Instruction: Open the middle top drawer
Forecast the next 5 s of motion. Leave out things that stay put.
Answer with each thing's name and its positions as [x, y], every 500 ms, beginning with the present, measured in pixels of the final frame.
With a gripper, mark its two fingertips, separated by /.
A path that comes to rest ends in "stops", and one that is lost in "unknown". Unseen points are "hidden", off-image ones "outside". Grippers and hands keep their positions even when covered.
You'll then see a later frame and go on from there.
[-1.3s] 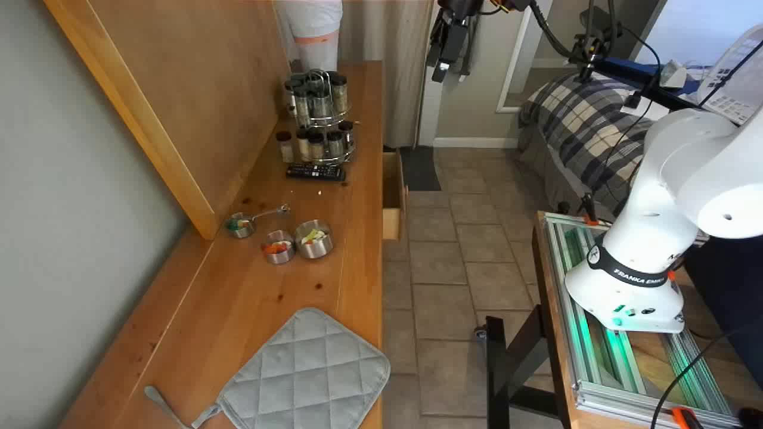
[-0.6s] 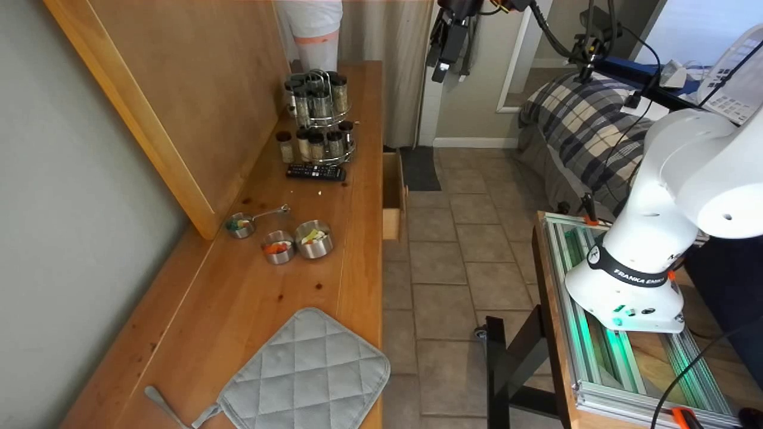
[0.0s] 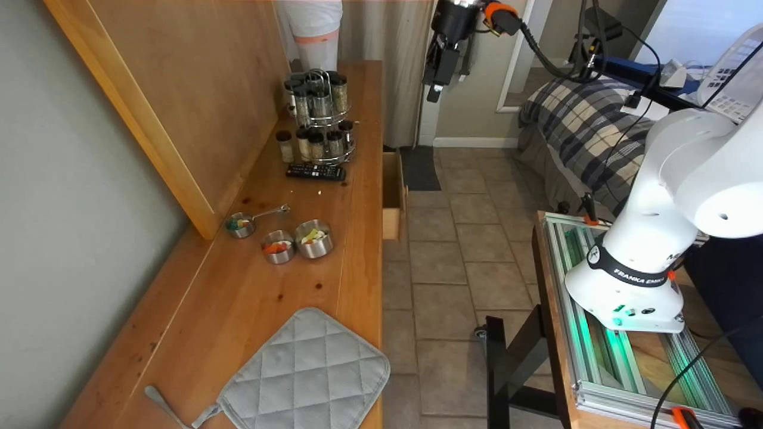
gripper: [427, 84]/[431, 100] [417, 126]/[418, 144] [407, 152]/[409, 171] [403, 154]/[403, 172] [402, 155]/[402, 172] [400, 157]/[400, 173] [393, 165]/[392, 180] [393, 165]/[390, 179] [390, 171]/[387, 185] [391, 173]/[391, 188] [401, 173]/[401, 189]

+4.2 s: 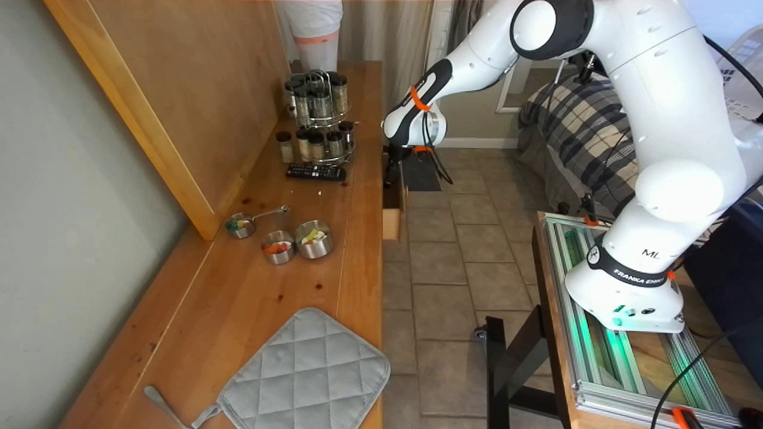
wooden drawer: [391, 194] [395, 195] [398, 195] [402, 195] [405, 195] [408, 196] stops
gripper: [389, 173]/[387, 187] [396, 172]/[395, 188] [406, 174]/[406, 189] [414, 173]/[415, 188] [419, 171]/[421, 187] [424, 172]/[427, 186] [431, 172]/[434, 186] [426, 169]/[427, 183] [422, 155]/[423, 169] [431, 144]/[429, 158] [435, 143]/[432, 159]

